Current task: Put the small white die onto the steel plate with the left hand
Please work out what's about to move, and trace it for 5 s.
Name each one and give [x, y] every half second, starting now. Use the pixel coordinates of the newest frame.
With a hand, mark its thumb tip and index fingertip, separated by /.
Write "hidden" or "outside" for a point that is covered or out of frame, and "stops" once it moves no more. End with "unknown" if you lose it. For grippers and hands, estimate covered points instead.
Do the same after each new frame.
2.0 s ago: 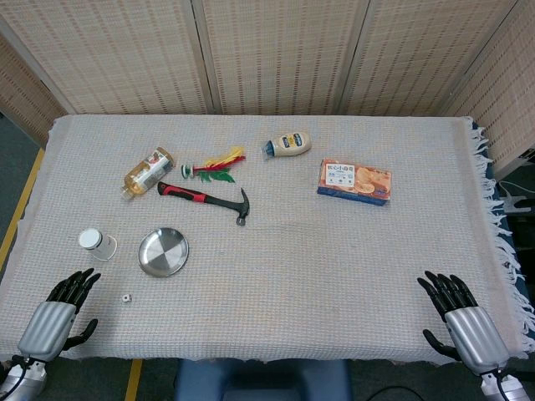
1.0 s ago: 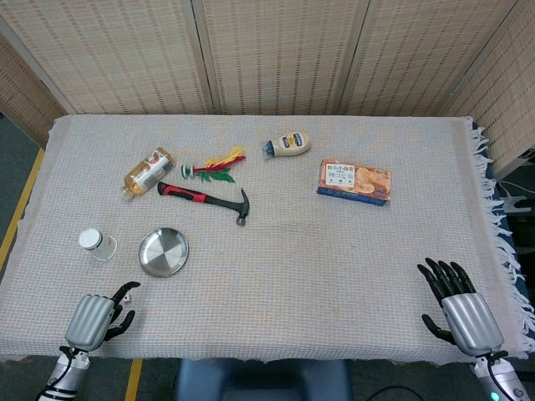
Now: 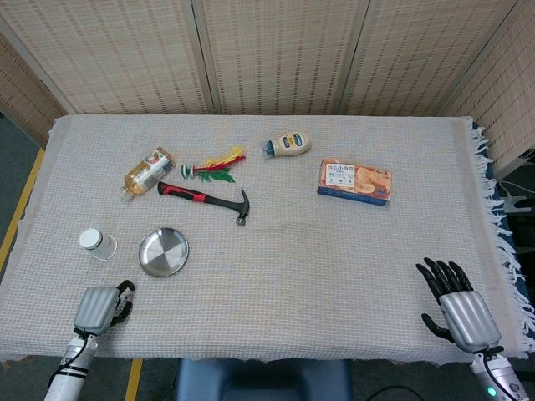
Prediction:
small white die: [127, 298] [127, 298] [131, 272] [154, 249] [164, 249] stops
white paper cup: [98, 244] [98, 244] [98, 244] [98, 244] [98, 244] [98, 244] [98, 244] [98, 244] [98, 245] [98, 245] [109, 244]
left robot hand: [130, 303]/[134, 289] [127, 302]/[130, 292] [133, 277]/[135, 267] [152, 254]/[155, 244] [161, 255]/[165, 238] [125, 254]/[124, 221] [106, 252]/[106, 219] [101, 250]/[104, 227] [101, 248]/[104, 232] [102, 247]/[104, 234] [112, 246]/[114, 235]

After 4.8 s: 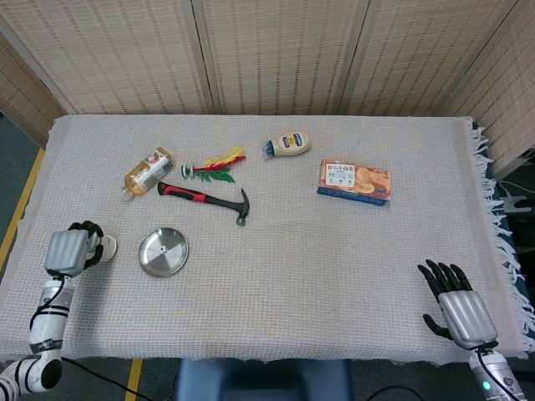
small white die: [164, 249] hidden hidden hidden hidden hidden hidden hidden hidden hidden [152, 256]
white paper cup: [97, 244] [128, 243] [154, 244] [154, 246] [147, 246] [151, 247] [152, 250] [151, 250] [153, 253] [143, 252] [114, 257]
left robot hand: [100, 246]/[102, 235] [131, 246]/[133, 234] [157, 247]/[159, 235] [158, 250]/[161, 238] [152, 249]/[154, 239] [156, 249]/[159, 240] [156, 252]/[158, 243] [156, 251]/[159, 243] [158, 255]/[161, 246] [147, 254]/[149, 245] [116, 256]/[117, 248]

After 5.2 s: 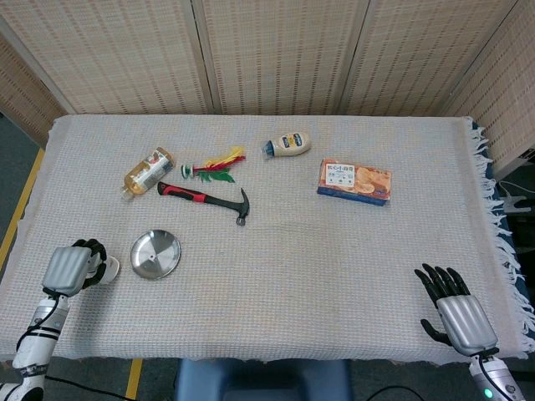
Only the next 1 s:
left robot hand: [104, 265]/[104, 256] [109, 272]/[113, 232] [92, 293]/[88, 247]

